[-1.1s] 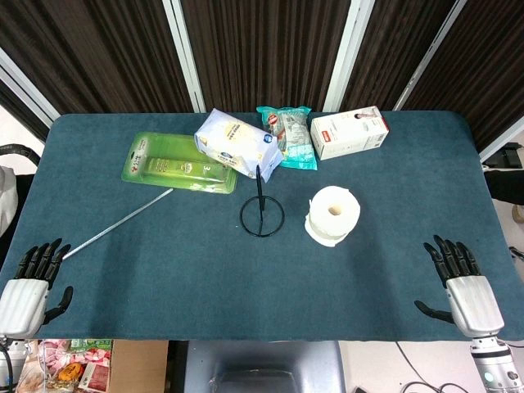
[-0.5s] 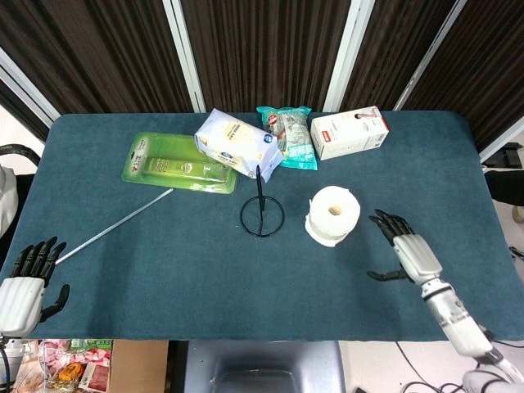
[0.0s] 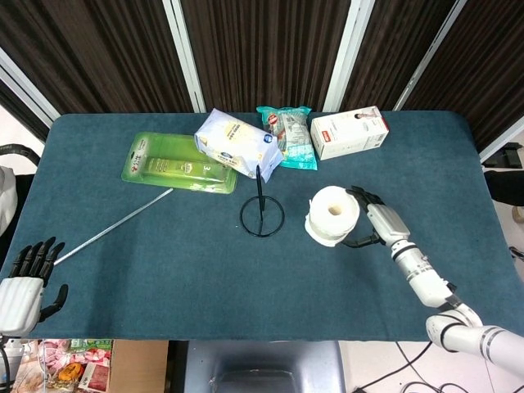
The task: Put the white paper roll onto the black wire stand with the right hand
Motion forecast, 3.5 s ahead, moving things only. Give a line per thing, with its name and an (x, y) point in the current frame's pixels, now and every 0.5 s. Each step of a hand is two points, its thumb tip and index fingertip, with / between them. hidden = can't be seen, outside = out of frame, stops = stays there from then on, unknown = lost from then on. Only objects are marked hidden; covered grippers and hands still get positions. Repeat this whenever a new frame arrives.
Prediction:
white paper roll: (332, 216) (333, 214) (333, 195) (317, 160) (282, 152) (264, 165) (261, 184) (256, 205)
right hand: (341, 242)/(346, 191) (336, 233)/(339, 186) (335, 214)/(342, 165) (319, 187)/(332, 125) (282, 178)/(291, 116) (265, 188)/(270, 130) (268, 191)/(272, 132) (271, 192)/(277, 127)

